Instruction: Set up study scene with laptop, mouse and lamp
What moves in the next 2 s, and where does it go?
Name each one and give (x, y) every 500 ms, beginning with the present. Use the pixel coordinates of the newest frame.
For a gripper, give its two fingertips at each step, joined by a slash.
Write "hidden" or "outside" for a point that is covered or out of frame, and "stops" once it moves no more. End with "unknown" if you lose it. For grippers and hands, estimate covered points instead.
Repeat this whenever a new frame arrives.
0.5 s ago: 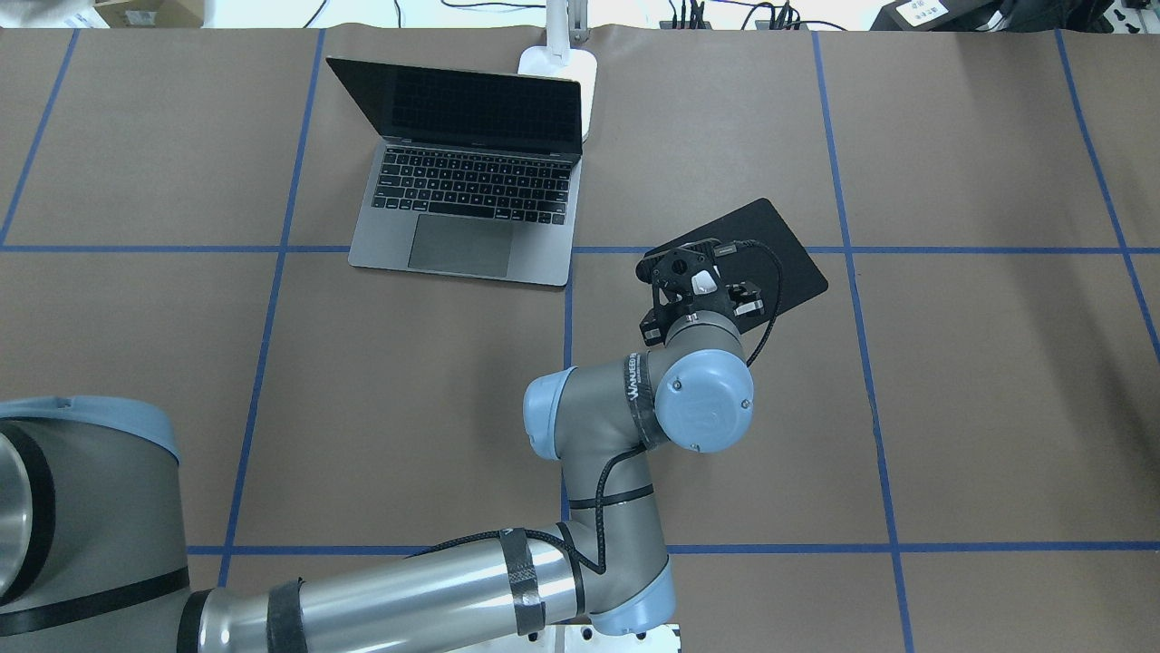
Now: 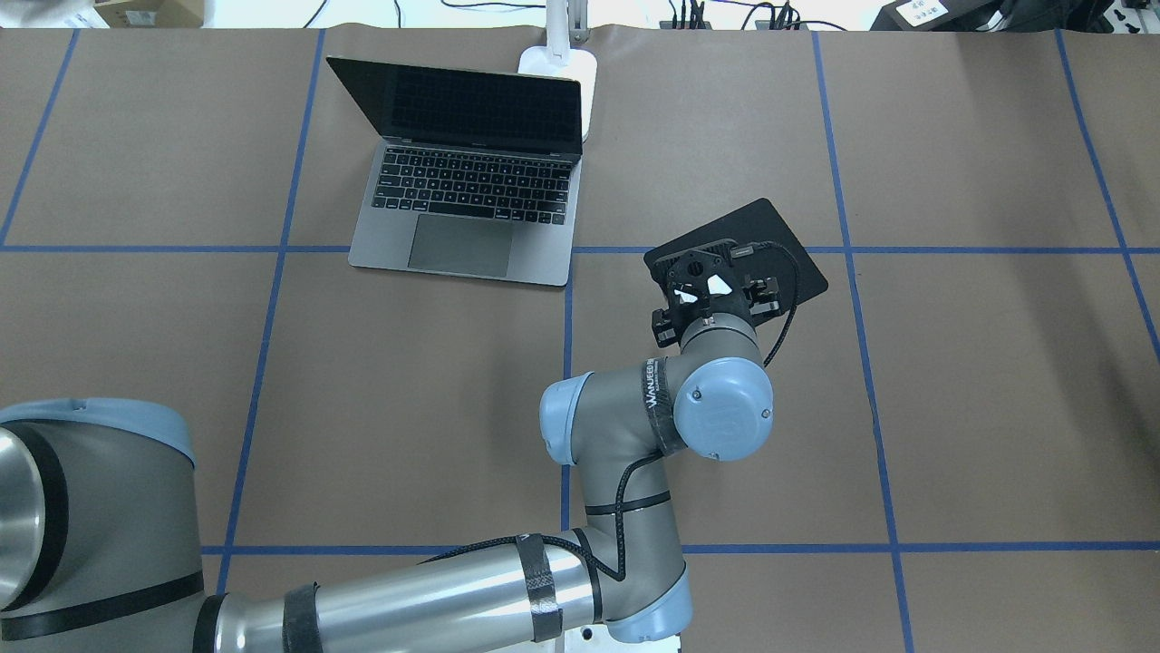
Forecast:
robot's left gripper: (685, 299)/(747, 283) (680, 294)/(749, 284) (548, 312)/(622, 308) (404, 250)/(480, 253) (196, 179)/(273, 187)

